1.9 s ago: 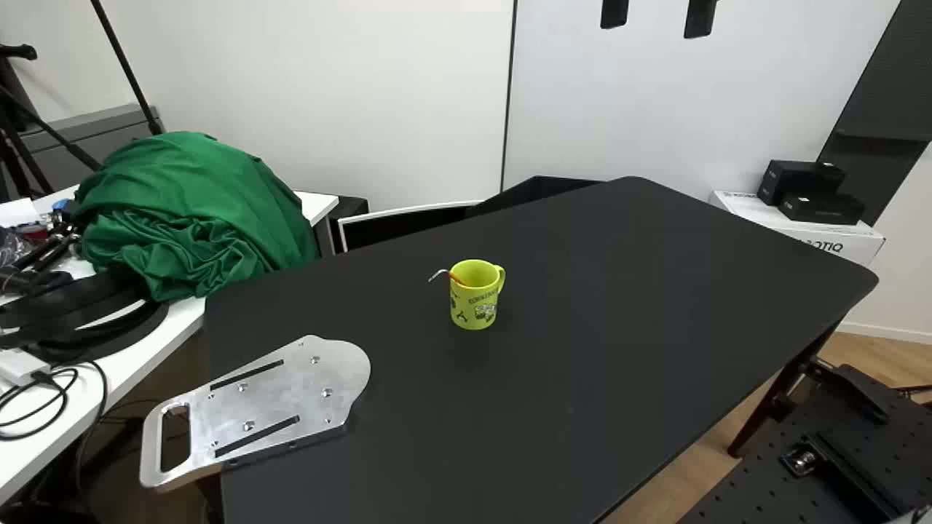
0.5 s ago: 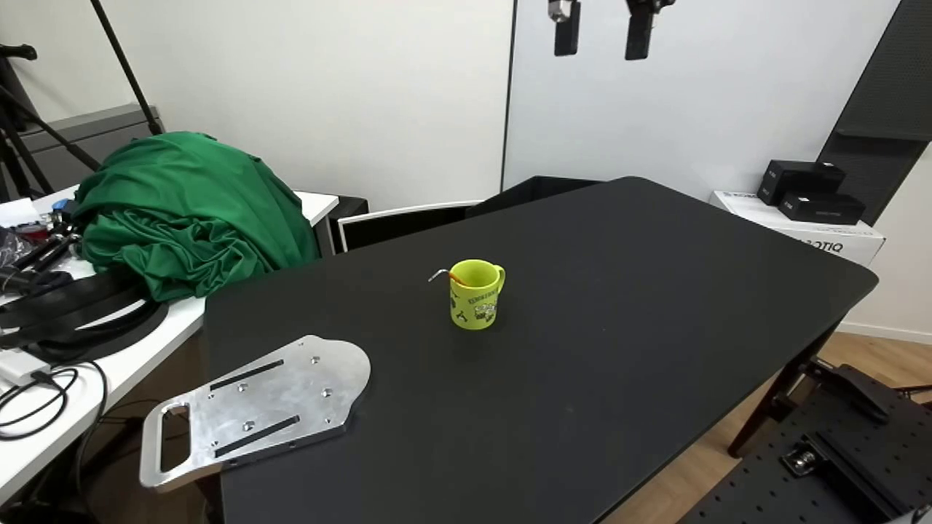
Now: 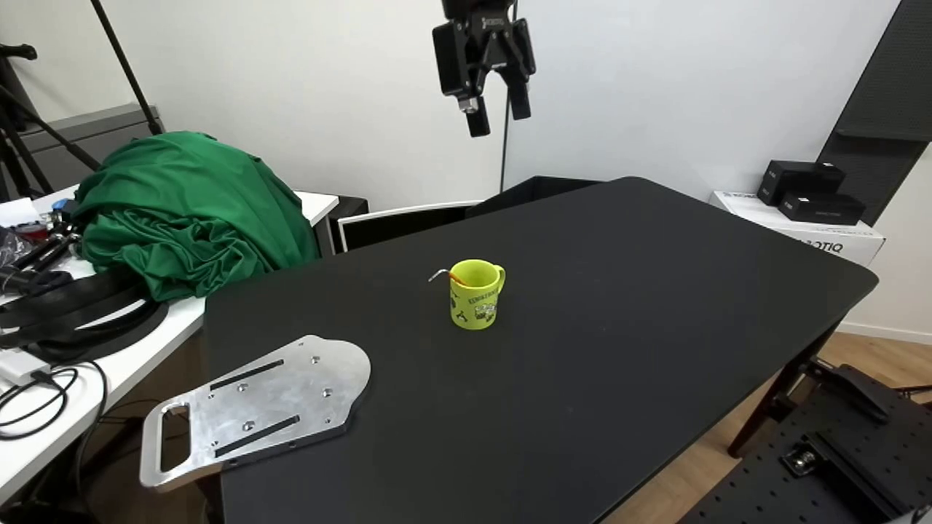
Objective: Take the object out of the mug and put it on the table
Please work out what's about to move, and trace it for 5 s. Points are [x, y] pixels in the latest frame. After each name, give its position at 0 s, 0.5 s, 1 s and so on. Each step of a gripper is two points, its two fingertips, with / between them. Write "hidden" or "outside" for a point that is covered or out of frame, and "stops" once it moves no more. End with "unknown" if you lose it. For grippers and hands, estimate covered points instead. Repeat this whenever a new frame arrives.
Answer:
gripper: [519, 117]/[481, 133] [481, 143]/[469, 167] [465, 157]/[480, 179] [435, 163]/[469, 178] [402, 191]/[447, 198] [402, 204]/[449, 211] [403, 204]/[449, 211] [403, 216]/[449, 222] [411, 246]/[456, 251] [418, 262]/[460, 270] [422, 263]/[462, 276]

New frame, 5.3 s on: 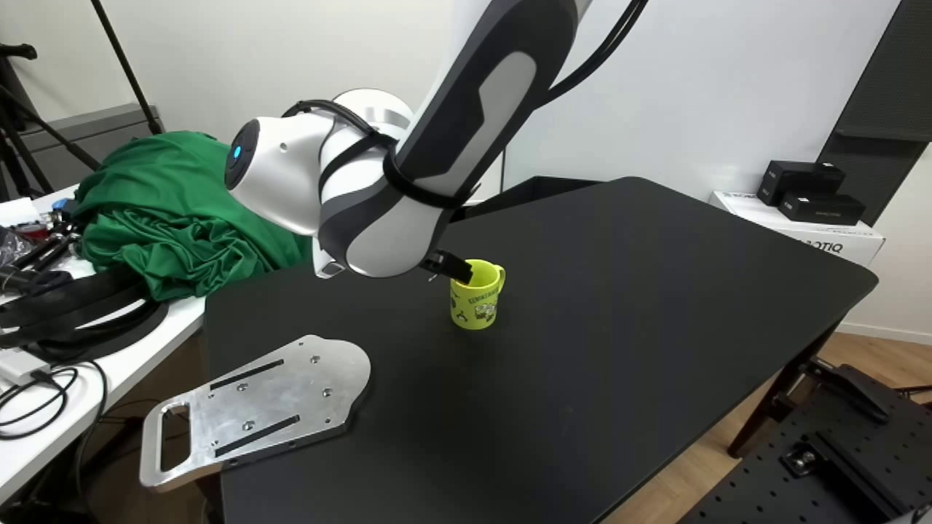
orange pencil: [465, 290] [465, 290] [465, 290] [465, 290] [465, 290] [460, 276] [450, 247] [462, 210] [514, 210] [554, 253] [568, 283]
gripper: [425, 263]/[464, 277] [428, 266]/[465, 284] [438, 274]/[460, 285] [448, 283]/[451, 285] [446, 281]/[449, 283] [438, 272]/[441, 273] [429, 237]/[432, 238] [444, 193]/[447, 194] [497, 197]/[501, 197] [541, 240]/[545, 241] [548, 264]/[551, 265]

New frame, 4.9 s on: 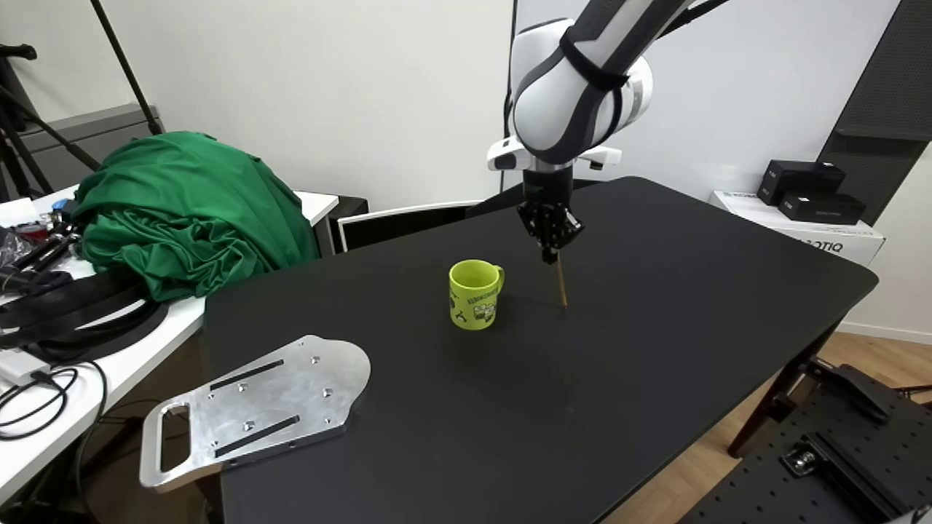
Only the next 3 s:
orange pencil: [561, 275] [583, 297] [595, 305] [609, 315] [611, 325] [609, 331] [607, 333]
gripper: [547, 258]/[550, 259] [558, 274]/[561, 276] [560, 279]/[563, 281] [568, 296]/[570, 298] [564, 308]/[566, 311] [559, 308]/[567, 315] [531, 284]/[556, 306]

